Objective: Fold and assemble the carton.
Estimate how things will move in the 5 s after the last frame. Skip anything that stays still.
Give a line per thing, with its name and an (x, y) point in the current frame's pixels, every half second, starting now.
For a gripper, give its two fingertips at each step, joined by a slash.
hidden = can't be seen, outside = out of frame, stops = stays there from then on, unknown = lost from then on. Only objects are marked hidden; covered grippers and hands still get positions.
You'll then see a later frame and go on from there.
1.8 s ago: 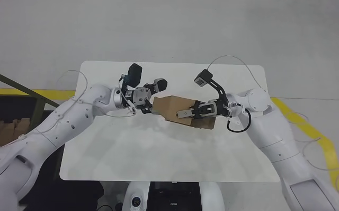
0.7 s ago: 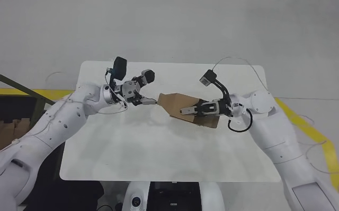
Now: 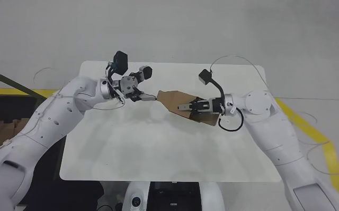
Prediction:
brown cardboard carton: (189, 108) (186, 110) (186, 111) (187, 112) (187, 112) (187, 112) (187, 113) (187, 113) (189, 116) (189, 118) (189, 118)
robot's left gripper: (152, 70)/(156, 100) (154, 68)/(164, 96) (155, 72)/(161, 99) (159, 76)/(164, 103) (163, 77)/(166, 105) (166, 78)/(168, 107) (167, 79)/(169, 108) (170, 80)/(172, 110) (169, 80)/(171, 110) (171, 83)/(172, 113) (172, 84)/(173, 114)
robot's right gripper: (178, 108)/(178, 108) (174, 110)/(174, 110) (173, 112)/(173, 112) (172, 113)/(172, 113) (173, 113)/(173, 113) (172, 114)/(172, 114) (171, 114)/(171, 114) (172, 114)/(172, 114) (176, 117)/(176, 117) (177, 121)/(177, 121) (176, 122)/(176, 122)

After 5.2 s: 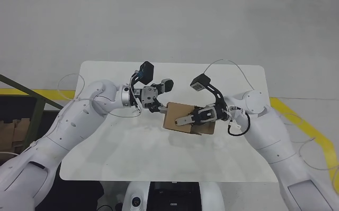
brown cardboard carton: (189, 119) (189, 118) (190, 118) (193, 115) (192, 116) (187, 120) (182, 121) stops
robot's left gripper: (173, 84)/(174, 114) (173, 83)/(174, 114) (170, 81)/(171, 113) (161, 78)/(164, 110) (152, 81)/(155, 114) (151, 91)/(151, 124) (151, 95)/(150, 127) (151, 95)/(150, 127) (152, 97)/(152, 129) (161, 103)/(161, 133) (160, 100)/(163, 130)
robot's right gripper: (175, 123)/(175, 123) (176, 122)/(176, 122) (177, 122)/(177, 122) (180, 117)/(180, 117) (178, 114)/(178, 114) (173, 119)/(173, 119) (168, 120)/(169, 122) (170, 112)/(178, 122) (177, 109)/(183, 115) (188, 111)/(191, 114) (190, 115)/(192, 116)

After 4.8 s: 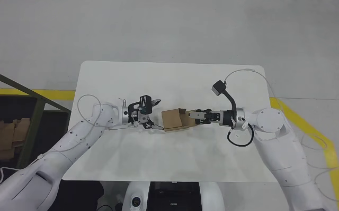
robot's left gripper: (160, 100)/(163, 130) (159, 101)/(163, 131) (161, 107)/(165, 136) (164, 105)/(168, 134) (162, 103)/(167, 132) (164, 105)/(166, 134) (165, 103)/(167, 132) (163, 102)/(166, 131) (163, 102)/(165, 131) (164, 102)/(166, 131) (166, 104)/(167, 131)
robot's right gripper: (190, 115)/(192, 116) (190, 115)/(192, 116) (190, 115)/(192, 116) (190, 115)/(192, 116) (190, 115)/(192, 116) (190, 115)/(192, 116) (182, 125)/(188, 125) (181, 130)/(182, 130) (182, 137)/(182, 137) (186, 132)/(186, 132) (187, 131)/(187, 131)

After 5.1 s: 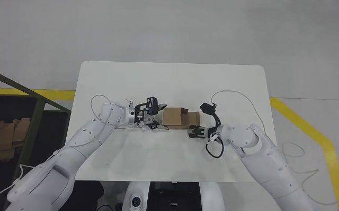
robot's right gripper: (187, 131)/(187, 131) (188, 128)/(188, 128) (184, 124)/(185, 124) (178, 123)/(178, 123) (184, 119)/(184, 119) (193, 111)/(193, 111) (181, 117)/(181, 117) (176, 118)/(176, 118) (193, 115)/(193, 115) (186, 125)/(186, 125) (175, 121)/(175, 121)

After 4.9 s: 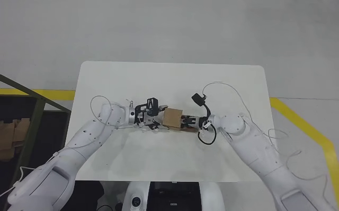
robot's right gripper: (176, 121)/(176, 121) (182, 118)/(182, 118) (202, 120)/(203, 120) (196, 123)/(201, 124) (192, 123)/(196, 124) (191, 122)/(194, 123) (187, 123)/(188, 123) (185, 121)/(186, 121) (182, 119)/(185, 120) (182, 118)/(189, 120) (187, 118)/(192, 121)

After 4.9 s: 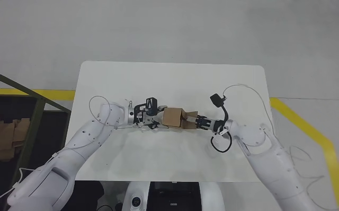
robot's right gripper: (186, 118)/(192, 120) (187, 119)/(190, 121) (185, 120)/(186, 121) (186, 118)/(188, 119) (185, 119)/(187, 120) (184, 118)/(187, 120) (184, 118)/(187, 119) (185, 118)/(188, 119) (181, 118)/(184, 118) (181, 117)/(184, 118) (184, 118)/(187, 118)

